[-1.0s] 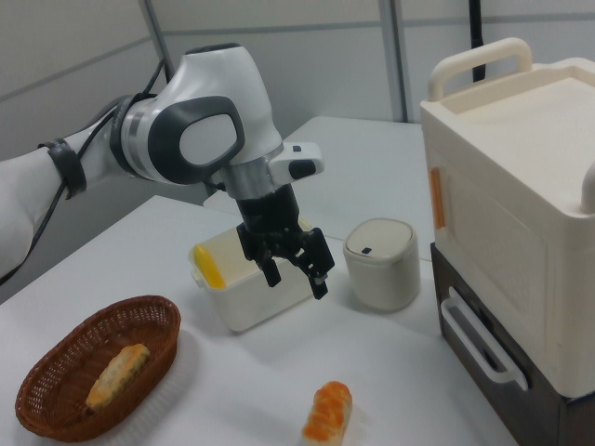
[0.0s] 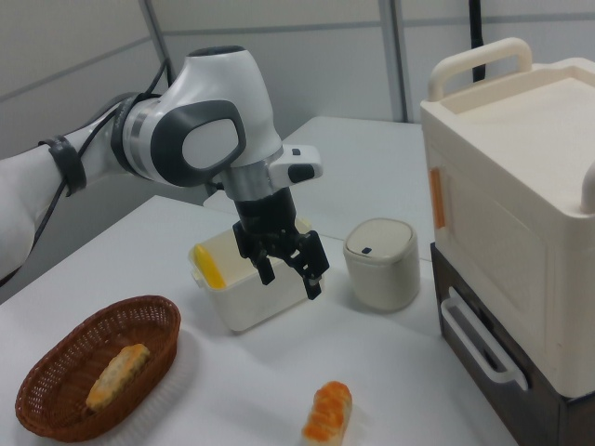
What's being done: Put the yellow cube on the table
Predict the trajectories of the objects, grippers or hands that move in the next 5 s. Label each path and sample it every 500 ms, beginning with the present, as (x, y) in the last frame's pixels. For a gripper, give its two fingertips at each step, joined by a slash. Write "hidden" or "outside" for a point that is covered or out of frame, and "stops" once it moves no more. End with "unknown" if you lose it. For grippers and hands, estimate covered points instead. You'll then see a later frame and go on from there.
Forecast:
gripper: (314, 296)/(272, 282) (310, 293)/(268, 281) (312, 294)/(270, 281) (323, 291)/(277, 279) (342, 354)/(279, 342) outside outside outside outside outside (355, 394)/(322, 388)

